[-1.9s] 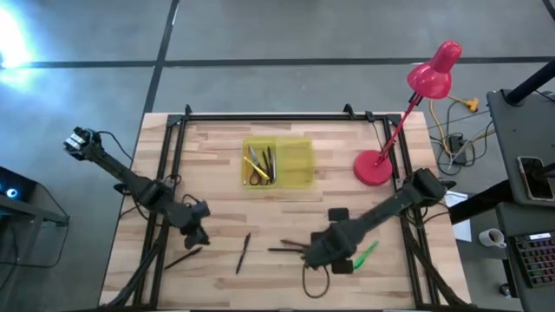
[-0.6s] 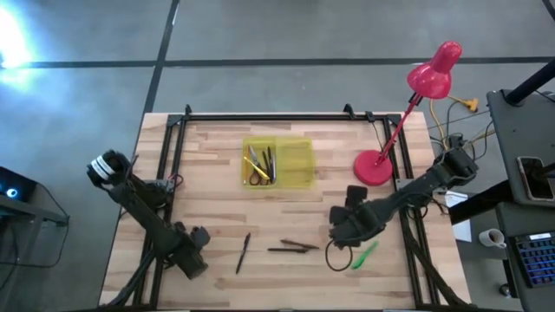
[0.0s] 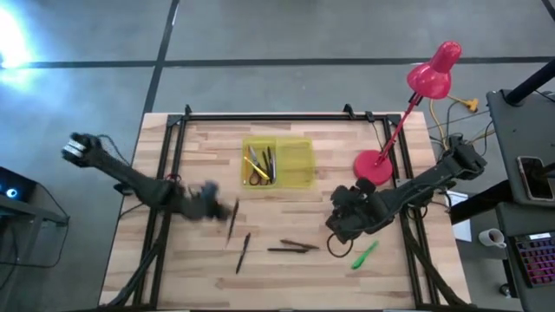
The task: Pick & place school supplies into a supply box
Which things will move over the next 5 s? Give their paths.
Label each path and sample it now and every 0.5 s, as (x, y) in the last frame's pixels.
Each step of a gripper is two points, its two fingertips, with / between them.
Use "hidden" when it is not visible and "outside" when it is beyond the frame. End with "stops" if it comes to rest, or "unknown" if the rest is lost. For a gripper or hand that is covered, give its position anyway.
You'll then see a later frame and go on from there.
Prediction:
dark brown pen: (232, 221) (249, 184) (260, 166) (264, 164) (265, 165) (265, 165) hidden hidden hidden (265, 165) (265, 165)
green pen: (365, 255) (365, 255) (365, 255) hidden hidden hidden hidden (261, 168) (251, 168) stops
robot's left gripper: (236, 211)/(236, 211) (244, 162)/(245, 162) (260, 147)/(263, 147) (248, 159)/(251, 159) (241, 189)/(242, 189) (237, 192)/(238, 192) (237, 197)/(238, 198) (236, 205)/(237, 205) (232, 227)/(233, 228) (249, 243)/(252, 244) (246, 244)/(249, 245)
robot's right gripper: (334, 204)/(341, 195) (331, 203)/(338, 195) (350, 223)/(353, 212) (367, 242)/(364, 231) (367, 265)/(361, 255) (357, 259)/(356, 257) (303, 190)/(304, 189) (261, 156)/(264, 155) (256, 160)/(264, 155) (282, 163)/(290, 155) (302, 168)/(310, 159)

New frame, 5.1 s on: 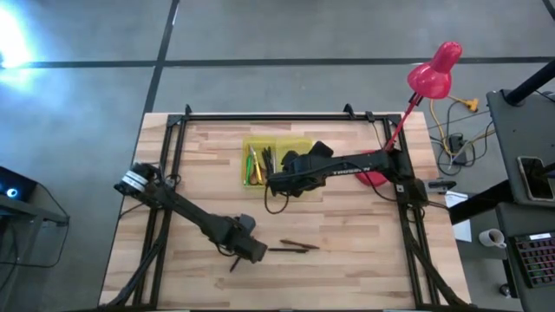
black pen: (241, 254) (246, 215) (251, 175) (258, 165) stops
brown pen: (299, 244) (299, 244) (299, 244) (299, 244) (299, 244) (299, 244) (292, 228) (273, 189) (262, 164) stops
robot's left gripper: (244, 246)/(248, 248) (246, 233)/(246, 233) (254, 167)/(254, 167) (259, 150)/(262, 149) (259, 173)/(262, 174) (249, 195)/(253, 197) (248, 208)/(251, 208) (247, 213)/(250, 214) (243, 218)/(246, 221) (246, 219)/(248, 222) (271, 245)/(271, 251)
robot's right gripper: (305, 167)/(312, 158) (325, 173)/(332, 163) (328, 178)/(338, 171) (315, 209)/(321, 199) (304, 232)/(305, 221) (296, 249)/(297, 237) (297, 244)/(299, 235) (279, 208)/(280, 207) (262, 155)/(265, 155) (259, 170)/(264, 168) (301, 186)/(303, 181)

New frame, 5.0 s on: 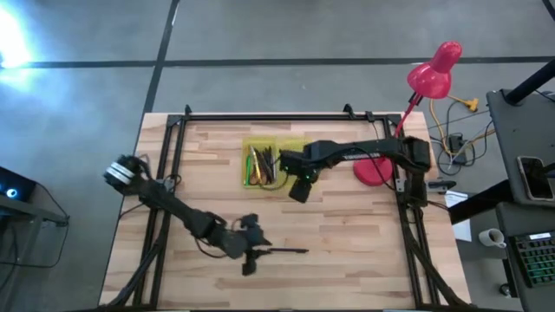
black pen: (288, 250) (288, 250) (285, 228) (274, 193) (258, 162) stops
robot's left gripper: (271, 245)/(271, 251) (283, 246)/(283, 252) (280, 248)/(280, 249) (266, 190)/(267, 190) (254, 163)/(256, 162) (255, 153)/(260, 152) (247, 145)/(250, 146) (250, 169)/(251, 173) (241, 171)/(241, 174) (247, 160)/(247, 163) (225, 159)/(230, 162)
robot's right gripper: (301, 186)/(303, 181) (310, 182)/(313, 176) (327, 183)/(331, 178) (331, 177)/(336, 174) (319, 177)/(323, 174) (317, 189)/(321, 186) (316, 203)/(319, 199) (310, 213)/(308, 209) (311, 179)/(310, 177) (303, 147)/(302, 147) (329, 157)/(332, 157)

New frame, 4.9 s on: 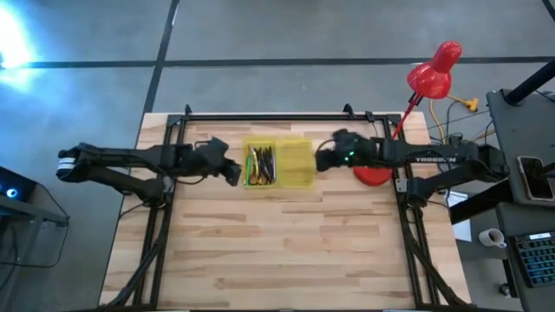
yellow plastic supply box: (277, 163) (277, 163) (277, 163) (279, 162) (279, 161) (279, 160) (277, 160) (272, 160) (266, 159) (259, 159) (255, 159)
robot's left gripper: (236, 162)/(240, 165) (251, 165)/(252, 166) (253, 170)/(253, 170) (253, 176)/(253, 176) (255, 175)/(255, 175) (257, 174)/(258, 175) (256, 176)/(256, 177) (255, 178)/(255, 178) (255, 177)/(256, 177) (257, 176)/(257, 176) (239, 169)/(239, 169)
robot's right gripper: (311, 153)/(314, 152) (330, 169)/(330, 169) (321, 174)/(321, 174) (314, 167)/(315, 167) (314, 160)/(314, 160) (315, 152)/(315, 152) (318, 170)/(318, 170) (309, 163)/(309, 163) (301, 154)/(302, 154) (278, 161)/(278, 161) (270, 166)/(271, 166)

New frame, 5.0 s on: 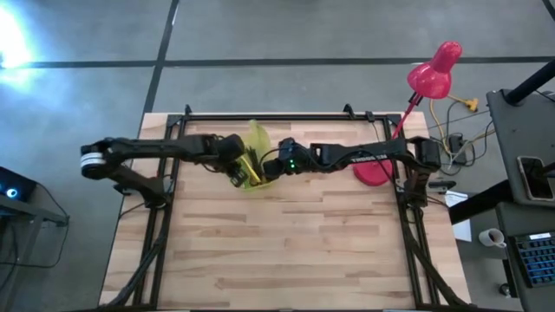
dark brown pen: (258, 164) (258, 164) (256, 165) (269, 168) (271, 170) (271, 170) (267, 169) (266, 169) (267, 170) (270, 171) (272, 171)
green pen: (243, 173) (243, 173) (242, 172) (251, 170) (254, 171) (255, 172) (252, 172) (251, 172) (253, 173) stops
black pen: (254, 166) (254, 166) (253, 166) (265, 169) (268, 170) (268, 171) (264, 170) (263, 170) (264, 171) (266, 172) (268, 172)
brown pen: (257, 165) (257, 165) (255, 165) (268, 168) (270, 170) (271, 170) (266, 169) (265, 169) (266, 170) (269, 171) (271, 171)
black pen: (252, 166) (252, 166) (251, 166) (264, 168) (266, 170) (266, 170) (262, 170) (261, 170) (262, 171) stops
yellow plastic supply box: (255, 159) (252, 159) (251, 162) (265, 166) (267, 168) (268, 167) (263, 167) (262, 168) (263, 168) (266, 169) (268, 169)
robot's left gripper: (239, 169)/(239, 169) (218, 169)/(218, 169) (229, 176)/(229, 176) (243, 167)/(243, 167) (239, 161)/(239, 161) (254, 160)/(255, 160) (253, 163)/(253, 163) (243, 151)/(244, 151) (237, 157)/(238, 157) (249, 169)/(249, 169) (246, 153)/(247, 153)
robot's right gripper: (270, 166)/(271, 166) (264, 167)/(265, 167) (256, 177)/(256, 177) (256, 189)/(257, 189) (260, 181)/(260, 181) (260, 180)/(260, 180) (269, 164)/(269, 164) (268, 167)/(269, 167) (266, 165)/(267, 165) (266, 157)/(266, 157) (295, 142)/(295, 142)

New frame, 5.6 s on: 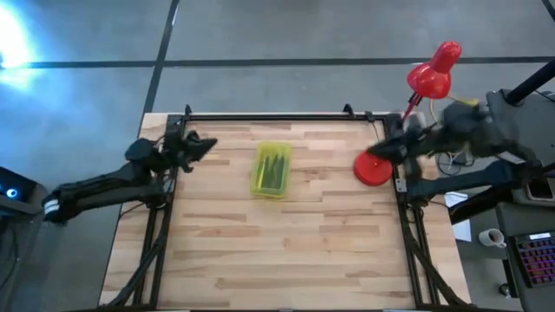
robot's left gripper: (218, 140)/(218, 140) (222, 162)/(222, 162) (224, 171)/(224, 171) (217, 171)/(217, 171) (216, 167)/(216, 168) (218, 172)/(218, 173) (220, 177)/(220, 178) stops
robot's right gripper: (366, 147)/(366, 146) (365, 163)/(364, 163) (362, 149)/(362, 149) (377, 160)/(377, 159) (359, 163)/(359, 163) (353, 181)/(353, 180) (350, 180)/(350, 179) (350, 179)/(350, 179) (347, 186)/(347, 186) (349, 196)/(349, 196) (349, 196)/(349, 196)

